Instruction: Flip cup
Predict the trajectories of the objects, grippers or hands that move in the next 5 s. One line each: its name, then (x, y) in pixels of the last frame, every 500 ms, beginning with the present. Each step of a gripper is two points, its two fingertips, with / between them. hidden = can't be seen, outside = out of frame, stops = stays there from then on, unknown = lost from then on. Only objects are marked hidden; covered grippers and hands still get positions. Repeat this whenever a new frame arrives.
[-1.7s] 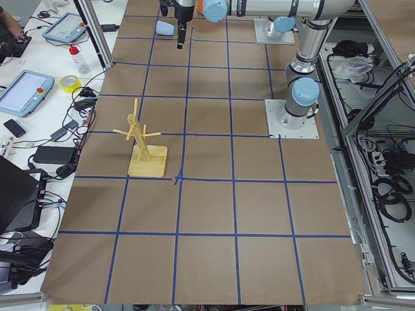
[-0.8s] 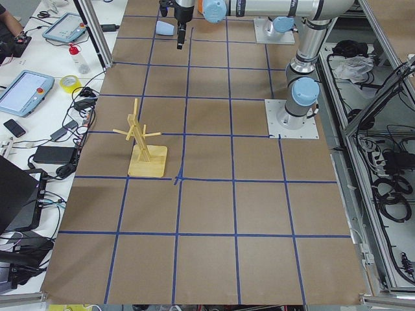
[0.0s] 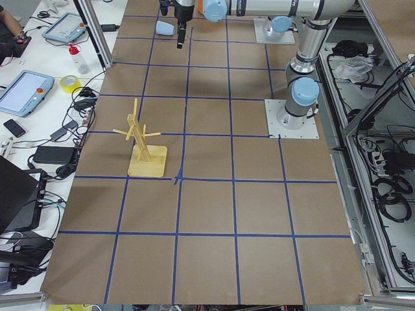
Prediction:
light blue cup: (165, 29) (165, 29) (165, 29) (165, 29) (165, 29) (166, 29) (166, 31) (167, 33) (168, 40) (169, 47) (173, 53)
robot's right gripper: (167, 3)/outside (162, 22)/(163, 13) (161, 29)/(162, 21) (161, 33)/(163, 25) (162, 34)/(164, 28) (164, 33)/(165, 31) (162, 30)/(163, 28) (165, 39)/(163, 37) (169, 48)/(167, 46) (172, 52)/(168, 50) (177, 58)/(173, 57)

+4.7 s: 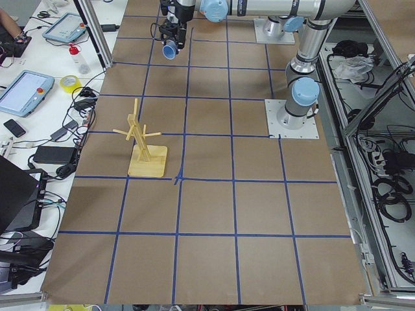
light blue cup: (170, 50) (175, 54) (180, 59) (185, 63) (186, 67) stops
robot's left gripper: (180, 49)/(180, 37) (180, 49)/(180, 37) (180, 49)/(180, 37) (180, 49)/(180, 37) (180, 49)/(180, 37) (180, 49)/(180, 37) (180, 49)/(180, 37) (180, 49)/(180, 37) (180, 49)/(180, 37) (178, 51)/(179, 36) (181, 65)/(181, 49)
robot's right gripper: (174, 55)/(170, 53) (179, 60)/(175, 60) (184, 65)/(179, 64) (189, 67)/(184, 67) (190, 71)/(185, 71) (189, 72)/(185, 71) (194, 69)/(179, 69) (191, 62)/(176, 61) (187, 36)/(171, 33) (186, 9)/(173, 4) outside

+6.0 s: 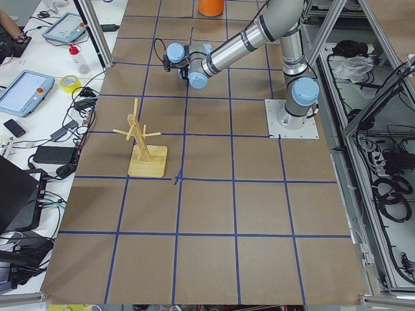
light blue cup: (185, 69) (182, 66) (174, 64) (159, 67) (157, 83) (156, 98) (155, 106) stops
robot's left gripper: (187, 75)/(186, 60) (187, 67)/(186, 59) (175, 54)/(175, 53) (158, 63)/(158, 62) (153, 87)/(153, 87) (156, 100)/(156, 99) (160, 102)/(161, 101) (154, 97)/(160, 87) (156, 74)/(162, 63) (173, 61)/(178, 49) (181, 51)/(184, 38)

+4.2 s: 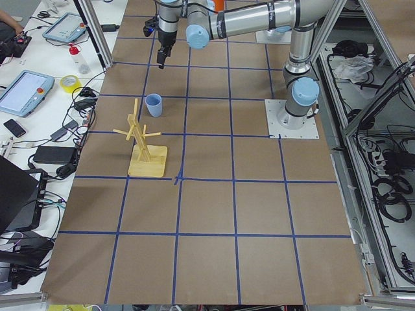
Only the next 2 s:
robot's left gripper: (161, 69)/(167, 58) (177, 59)/(181, 47) (182, 47)/(185, 34) (185, 43)/(188, 31) (186, 45)/(187, 32)

